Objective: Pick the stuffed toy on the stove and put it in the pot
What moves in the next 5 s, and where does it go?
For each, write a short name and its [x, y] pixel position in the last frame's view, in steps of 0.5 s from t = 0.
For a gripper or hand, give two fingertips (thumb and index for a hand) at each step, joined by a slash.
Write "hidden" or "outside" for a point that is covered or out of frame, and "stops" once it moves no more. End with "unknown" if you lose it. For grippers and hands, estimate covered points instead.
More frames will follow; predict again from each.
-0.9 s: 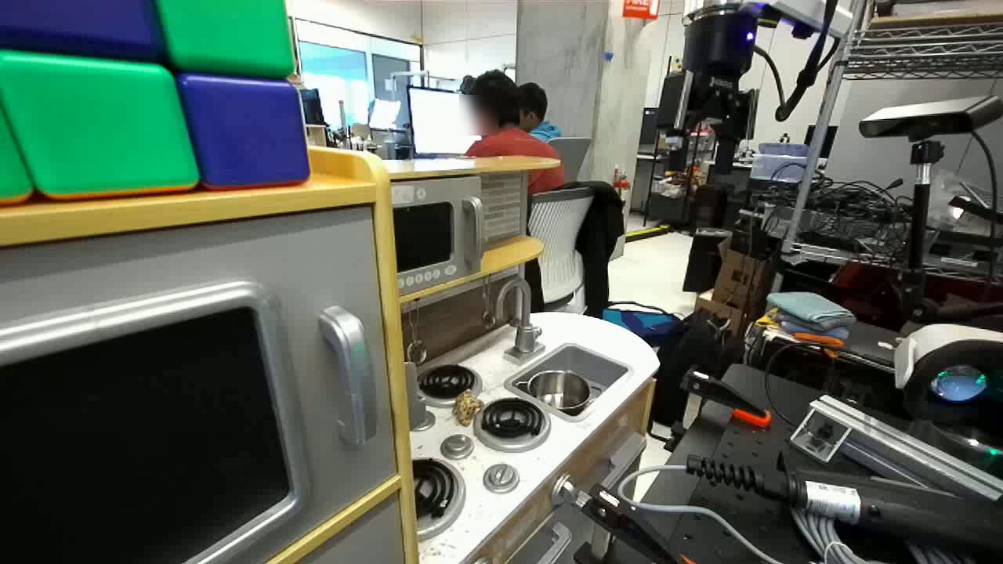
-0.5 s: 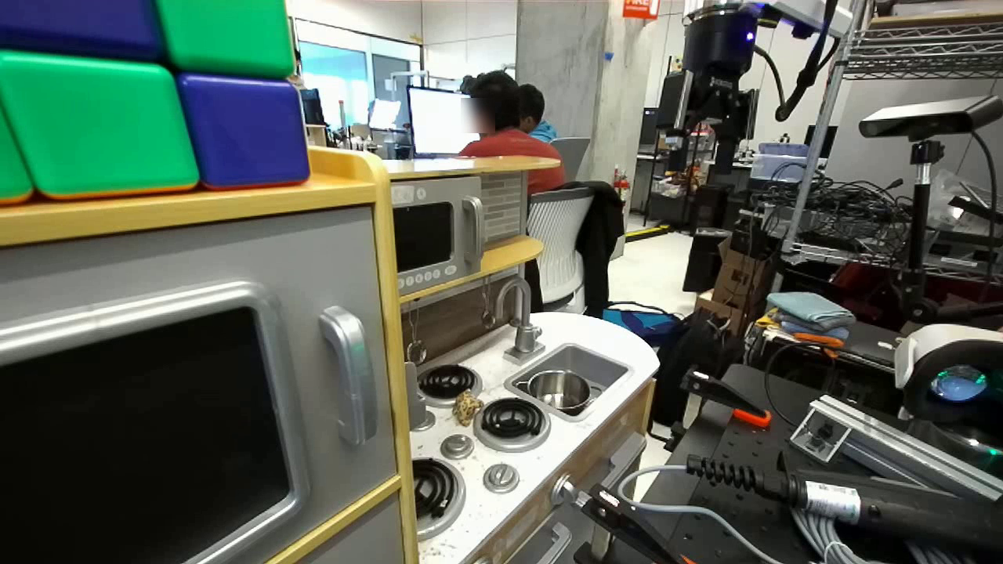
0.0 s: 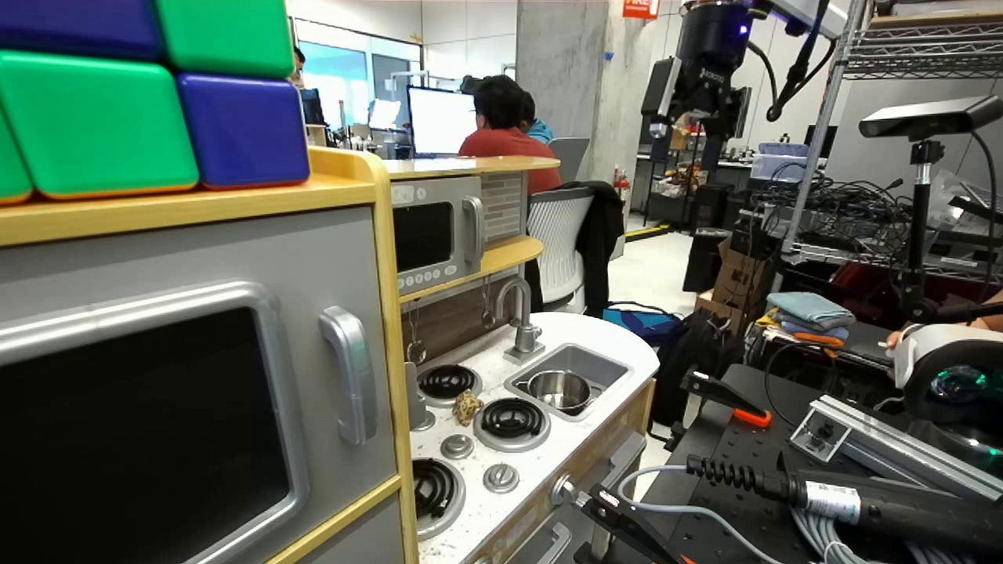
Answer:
human hand: outside outside outside outside outside outside outside [904, 407]/[886, 416] [903, 407]/[882, 417] [903, 407]/[882, 417] [900, 377]/[881, 384]
gripper: [707, 171]/[661, 162] [648, 187]/[601, 170] [634, 241]/[587, 233] [638, 258]/[590, 253] [604, 320]/[553, 324] [571, 346]/[520, 353] [568, 355]/[518, 362] [537, 382]/[487, 389] [505, 399]/[456, 403] [493, 402]/[457, 405] [477, 399]/[466, 400]

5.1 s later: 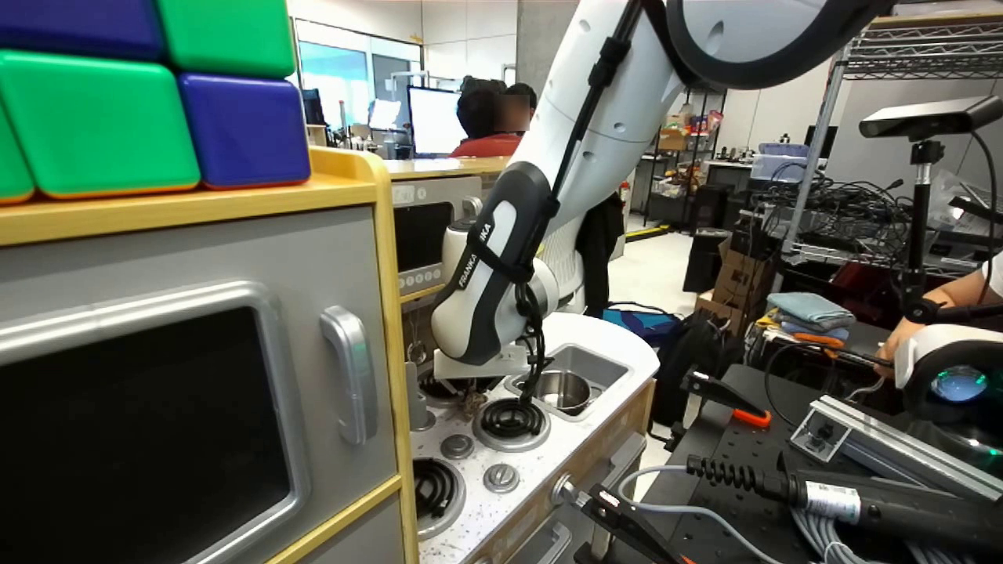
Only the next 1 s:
small spotted stuffed toy: [472, 404] [515, 370] [561, 354]
human hand: [900, 368]/[881, 374] [947, 321]/[928, 324] outside
gripper: [477, 399]/[468, 399] [511, 373]/[504, 373] [572, 344]/[565, 344]

